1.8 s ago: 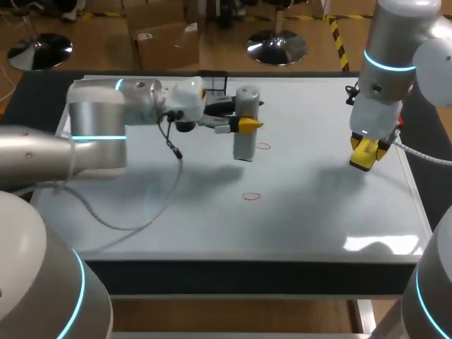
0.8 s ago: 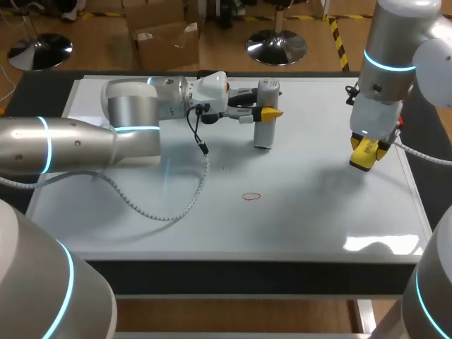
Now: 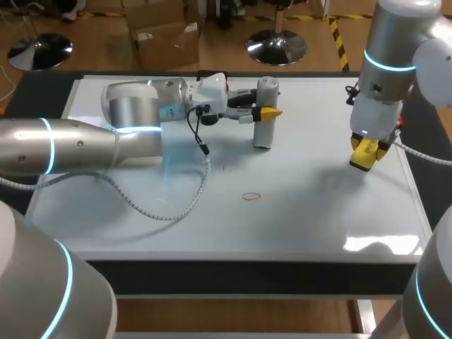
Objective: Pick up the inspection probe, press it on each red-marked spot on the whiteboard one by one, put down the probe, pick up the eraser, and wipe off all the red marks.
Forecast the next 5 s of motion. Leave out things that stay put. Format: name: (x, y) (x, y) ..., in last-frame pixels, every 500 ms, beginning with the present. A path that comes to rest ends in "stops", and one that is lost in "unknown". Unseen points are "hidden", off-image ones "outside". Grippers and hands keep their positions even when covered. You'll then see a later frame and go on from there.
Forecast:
gray cylindrical inspection probe: (266, 113) (266, 113) (266, 88) (271, 60) (272, 43) (269, 42) (269, 42) (269, 42) (269, 42) hidden hidden
yellow whiteboard eraser: (366, 151) (366, 151) (366, 151) (366, 151) (366, 151) (361, 151) (338, 147) (310, 142) (273, 134) (254, 136) (253, 139)
robot's left gripper: (275, 102) (275, 102) (276, 75) (281, 46) (280, 27) stops
robot's right gripper: (368, 152) (368, 152) (368, 152) (368, 152) (368, 152) (368, 152) (360, 150) (308, 145) (275, 135) (254, 136) (254, 140)

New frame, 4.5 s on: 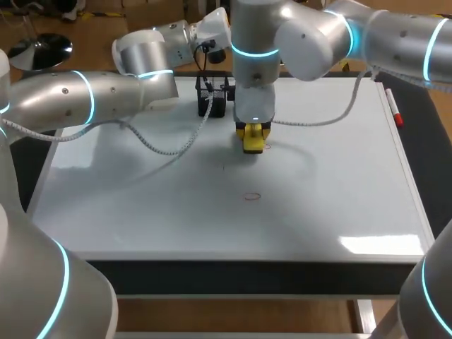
gray cylindrical inspection probe: hidden hidden hidden hidden (269, 42) (269, 42) (269, 42) (269, 42) (269, 42) (270, 46) (269, 65)
yellow whiteboard eraser: (254, 136) (253, 139) (258, 140) (267, 141) (282, 142) (301, 138) (330, 141) (346, 145) stops
robot's left gripper: (277, 28) (277, 28) (277, 28) (277, 28) (277, 28) (277, 28) (277, 28) (277, 28) (277, 28) (280, 32) (277, 50)
robot's right gripper: (254, 136) (254, 140) (257, 141) (270, 144) (286, 146) (300, 137) (333, 141) (350, 147) stops

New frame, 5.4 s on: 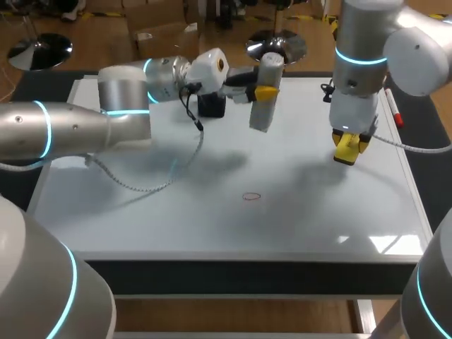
gray cylindrical inspection probe: (266, 93) (265, 131) (260, 152) (259, 159) (260, 162) (260, 165) (259, 166) (258, 166) (252, 159) (238, 140) (224, 122)
robot's left gripper: (276, 80) (275, 118) (269, 140) (269, 145) (270, 148) (272, 154) (271, 157) (267, 159) (267, 157) (259, 135) (235, 113)

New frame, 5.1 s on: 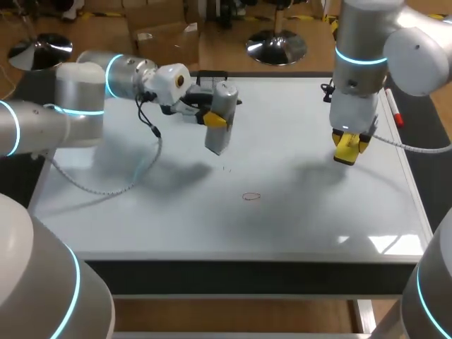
gray cylindrical inspection probe: (221, 118) (207, 113) (193, 108) (184, 102) stops
yellow whiteboard eraser: (348, 146) (348, 146) (348, 146) (348, 146) (348, 146) (331, 152) (287, 165) (256, 178) (253, 185) (250, 192) (260, 192)
robot's left gripper: (230, 109) (215, 104) (199, 98) (191, 94) stops
robot's right gripper: (351, 146) (351, 146) (351, 146) (351, 146) (351, 146) (334, 152) (289, 162) (254, 179) (243, 192) (248, 194) (266, 195)

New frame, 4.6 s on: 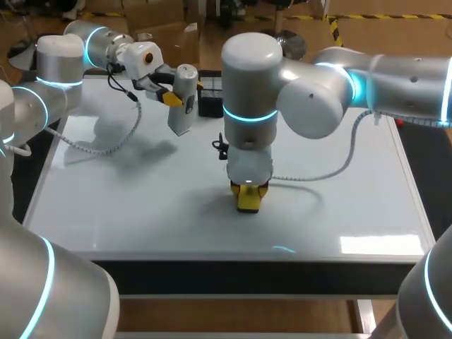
yellow whiteboard eraser: (249, 194) (262, 191) (275, 189) (283, 183) (287, 181) (290, 149) (280, 121) (269, 110) (265, 106) stops
robot's right gripper: (250, 194) (270, 196) (277, 194) (286, 180) (288, 179) (291, 148) (280, 120) (268, 110) (266, 106) (266, 108) (273, 106)

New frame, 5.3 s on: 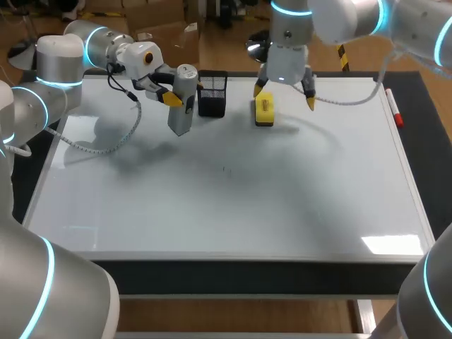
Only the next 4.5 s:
gray cylindrical inspection probe: (183, 100) (183, 100) (183, 100) (183, 99) (184, 97) (184, 76) (196, 50) (210, 41) (209, 45) (210, 47)
robot's left gripper: (190, 92) (190, 92) (190, 92) (190, 92) (190, 90) (190, 66) (201, 37) (216, 30) (214, 33) (216, 35)
robot's right gripper: (285, 103) (318, 91) (344, 85) (355, 86) stops

